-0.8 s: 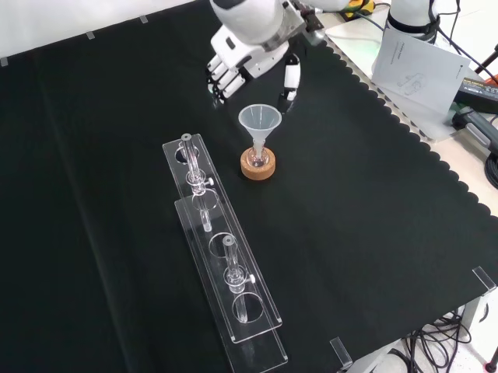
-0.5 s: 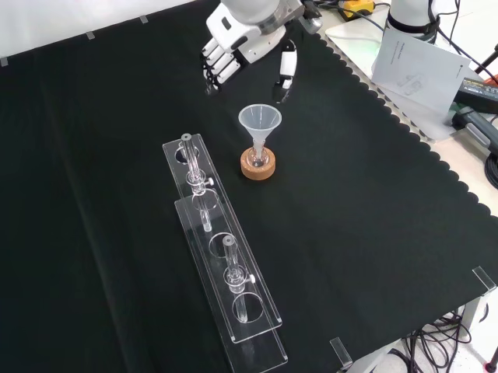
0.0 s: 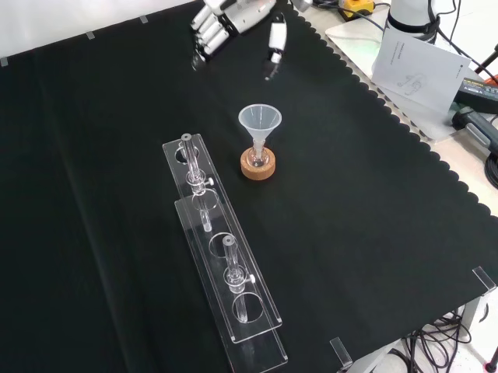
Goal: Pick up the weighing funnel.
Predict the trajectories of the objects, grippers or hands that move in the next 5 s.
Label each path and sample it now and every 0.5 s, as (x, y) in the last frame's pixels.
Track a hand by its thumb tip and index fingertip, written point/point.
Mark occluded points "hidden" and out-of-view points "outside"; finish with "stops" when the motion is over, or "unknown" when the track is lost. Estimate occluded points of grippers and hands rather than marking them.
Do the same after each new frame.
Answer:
white five-fingered robot hand: (267, 78)/(195, 68) (244, 67)/(174, 56) (231, 73)/(165, 65) (223, 79)/(160, 73) (219, 92)/(161, 91) (219, 115)/(165, 118) (219, 132)/(167, 137) (219, 141)/(171, 145) (216, 148)/(173, 150) (212, 151)/(171, 152) (212, 153)/(172, 153)

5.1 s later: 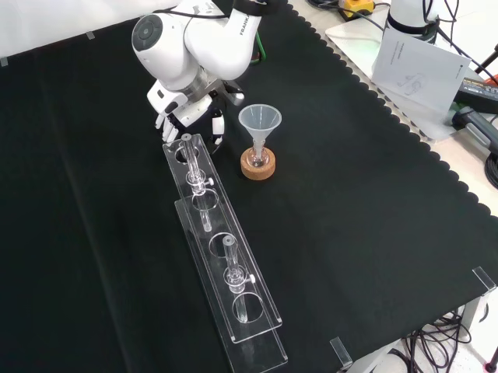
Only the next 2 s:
clear glass weighing funnel: (195, 152) (196, 151) (197, 149) (193, 140) (188, 122)
white five-fingered robot hand: (212, 153)/(173, 153) (212, 155)/(179, 154) (212, 155)/(182, 154) (209, 146)/(180, 144) (204, 128)/(175, 124)

